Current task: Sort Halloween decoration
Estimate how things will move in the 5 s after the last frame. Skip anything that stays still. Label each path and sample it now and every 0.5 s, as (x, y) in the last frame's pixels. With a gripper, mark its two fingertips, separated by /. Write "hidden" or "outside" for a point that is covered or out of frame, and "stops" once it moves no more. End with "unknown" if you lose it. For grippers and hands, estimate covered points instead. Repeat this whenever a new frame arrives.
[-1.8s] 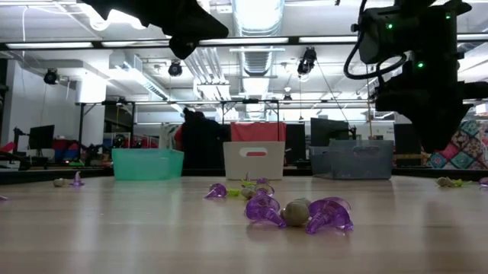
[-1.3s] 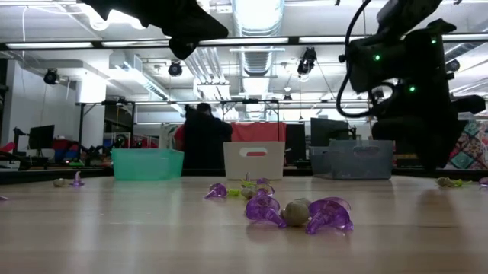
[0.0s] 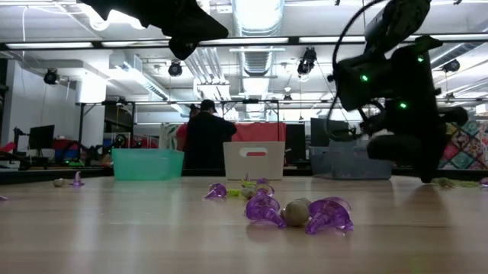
robot's left gripper: (226, 34)/(226, 34) (230, 20)/(230, 20) (211, 3)/(211, 3) (179, 6)/(179, 6) outside outside (159, 6)/(159, 6) (156, 31)/(156, 31) (130, 97)/(130, 97) (89, 144)/(89, 144) (72, 162)/(76, 163)
robot's right gripper: (425, 179)/(425, 179) (346, 140)/(346, 140) (262, 91)/(262, 91) (212, 81)/(212, 81) (173, 103)/(173, 103) (168, 125)/(169, 125) (169, 126)/(172, 127) (177, 125)/(181, 127) (223, 122)/(224, 124) (275, 136)/(274, 139) (297, 131)/(296, 133)

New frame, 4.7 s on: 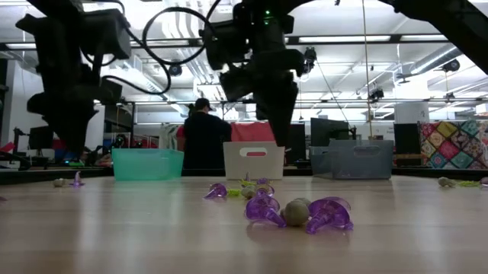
purple mini witch hat: (77, 180) (77, 180) (80, 179) (88, 176) (142, 133) (189, 98) (199, 93) (201, 92) (201, 93) (201, 93) (216, 74)
robot's left gripper: (76, 155)/(77, 155) (73, 166)/(79, 167) (72, 177)/(77, 179) (75, 180)/(75, 181) (148, 138)/(148, 138) (188, 89)/(188, 89) (199, 88)/(199, 88) (200, 88)/(200, 88) (199, 91)/(199, 91) (199, 91)/(199, 91) (212, 70)/(212, 70)
robot's right gripper: (287, 140)/(286, 142) (295, 121)/(294, 123) (301, 120)/(300, 123) (315, 134)/(314, 136) (257, 140)/(257, 142) (209, 93)/(210, 98) (204, 80)/(205, 91) (204, 82)/(204, 88) (204, 84)/(204, 85) (204, 85)/(204, 85) (251, 91)/(251, 91)

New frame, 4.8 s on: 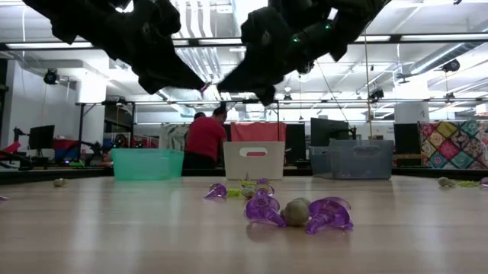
purple mini witch hat: (205, 87) (233, 55) (241, 23) (242, 14) (243, 14) (243, 14) (243, 14) (243, 14) hidden hidden hidden
robot's left gripper: (202, 86)/(202, 86) (230, 51)/(230, 51) (240, 26)/(240, 26) (240, 14)/(240, 14) (241, 15)/(241, 15) (241, 15)/(241, 15) (241, 16)/(241, 15) (241, 24)/(240, 11) (236, 36)/(235, 23) (232, 42)/(231, 30) (228, 53)/(228, 41)
robot's right gripper: (222, 88)/(222, 88) (256, 61)/(256, 61) (255, 15)/(255, 15) (252, 15)/(252, 15) (239, 15)/(240, 12) (240, 19)/(241, 17) (240, 18)/(241, 17) (241, 17)/(242, 17) (255, 35)/(257, 34) (322, 115)/(324, 114) (336, 143)/(342, 142)

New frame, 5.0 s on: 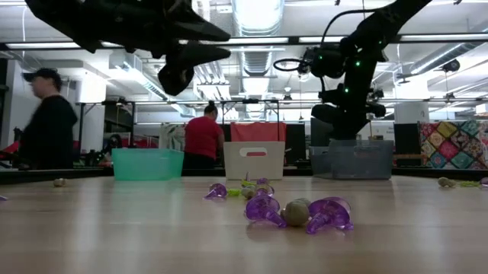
beige mini skull: (59, 183) (59, 183) (59, 183) (59, 183) (58, 183) (57, 183) (104, 151) (150, 119) (172, 118) (239, 89) (247, 121)
robot's left gripper: (228, 53)/(228, 41) (113, 135)/(117, 134) (64, 157)/(67, 159) (65, 171)/(68, 175) (66, 180)/(68, 183) (64, 184)/(64, 184) (106, 157)/(106, 157) (158, 117)/(158, 117) (179, 113)/(179, 113) (240, 86)/(240, 86) (250, 124)/(250, 124)
robot's right gripper: (336, 143)/(342, 142) (322, 124)/(328, 123) (314, 107)/(319, 108) (314, 107)/(318, 108) (314, 107)/(318, 108) (314, 107)/(318, 108) (314, 108)/(318, 108) (316, 109)/(320, 109) (309, 103)/(312, 102) (298, 96)/(301, 95) (300, 99)/(303, 99)

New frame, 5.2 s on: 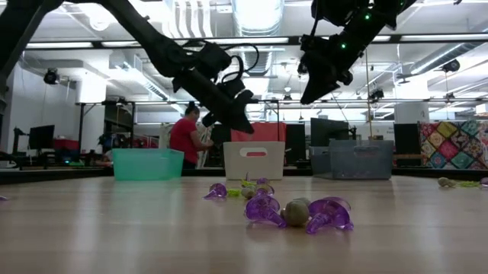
purple mini witch hat: (247, 180) (247, 180) (247, 180) (247, 180) (247, 180) (247, 180) (247, 180) (247, 180) (247, 180) (246, 180) (249, 155)
robot's left gripper: (251, 130)/(251, 130) (249, 135)/(249, 134) (235, 120)/(239, 118) (214, 93)/(217, 89) (167, 115)/(167, 108) (175, 115)/(174, 108) (227, 123)/(229, 121) (242, 161)/(246, 162) (244, 172)/(249, 174) (245, 174)/(246, 174) (250, 145)/(250, 145)
robot's right gripper: (302, 102)/(305, 102) (304, 106)/(307, 106) (304, 106)/(307, 106) (300, 92)/(303, 94) (301, 79)/(303, 85) (313, 84)/(315, 90) (341, 101)/(344, 106) (338, 103)/(341, 107) (337, 103)/(340, 107) (337, 104)/(340, 108) (330, 104)/(332, 106)

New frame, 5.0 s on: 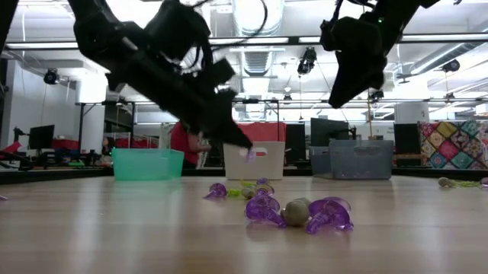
purple mini witch hat: (249, 155) (257, 91) (271, 71) (282, 65) (287, 62) (287, 62) hidden hidden hidden hidden hidden
robot's left gripper: (250, 145)/(250, 145) (255, 82)/(255, 82) (268, 63)/(268, 63) (283, 56)/(283, 56) (285, 52)/(285, 52) (285, 52)/(285, 52) (281, 55)/(285, 50) (270, 47)/(275, 40) (269, 53)/(274, 45) (268, 54)/(273, 47) (267, 59)/(272, 53)
robot's right gripper: (330, 104)/(332, 106) (294, 79)/(293, 83) (290, 66)/(287, 73) (286, 59)/(284, 67) (287, 62)/(285, 68) (285, 63)/(285, 64) (288, 71)/(287, 71) (317, 99)/(318, 99) (349, 144)/(350, 144) (351, 158)/(354, 157) (346, 146)/(352, 145)

